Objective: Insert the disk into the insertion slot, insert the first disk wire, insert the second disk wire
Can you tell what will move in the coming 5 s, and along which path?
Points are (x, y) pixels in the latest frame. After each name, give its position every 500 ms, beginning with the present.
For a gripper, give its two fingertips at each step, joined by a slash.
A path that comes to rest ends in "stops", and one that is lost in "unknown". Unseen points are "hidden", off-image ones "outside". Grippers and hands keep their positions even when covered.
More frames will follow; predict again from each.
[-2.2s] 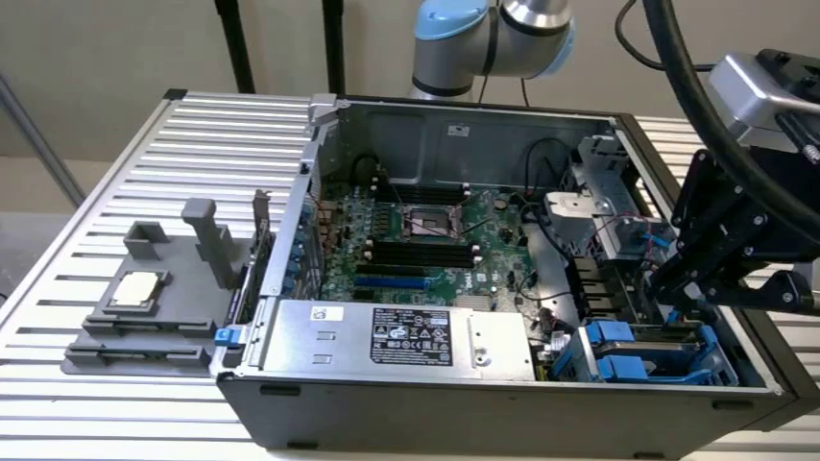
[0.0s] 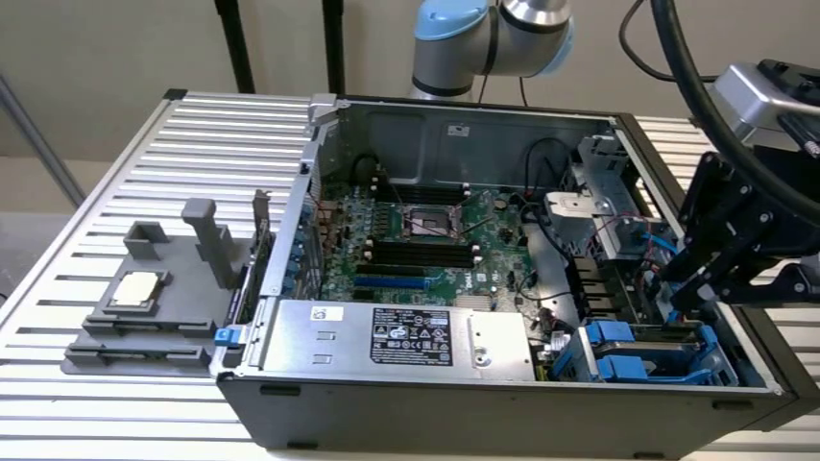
gripper: (679, 278)/(691, 302) (679, 279)/(690, 301) (681, 283)/(688, 297) (682, 286)/(686, 295) (682, 287)/(686, 294) (672, 287)/(675, 294) (667, 285)/(670, 292) (668, 287)/(671, 294) (667, 296)/(669, 303) (666, 300)/(669, 307) (667, 304)/(670, 312)

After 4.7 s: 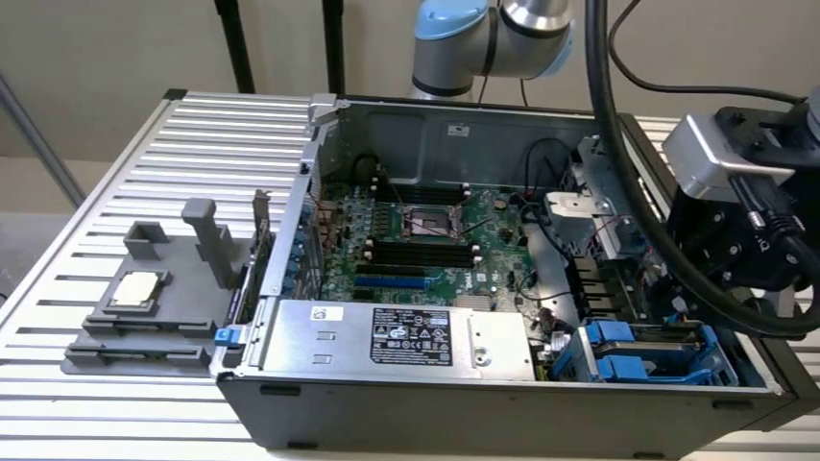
gripper: (667, 301)/(670, 308) (667, 307)/(670, 314) (665, 311)/(668, 318) (664, 313)/(667, 320) (663, 314)/(665, 321) stops

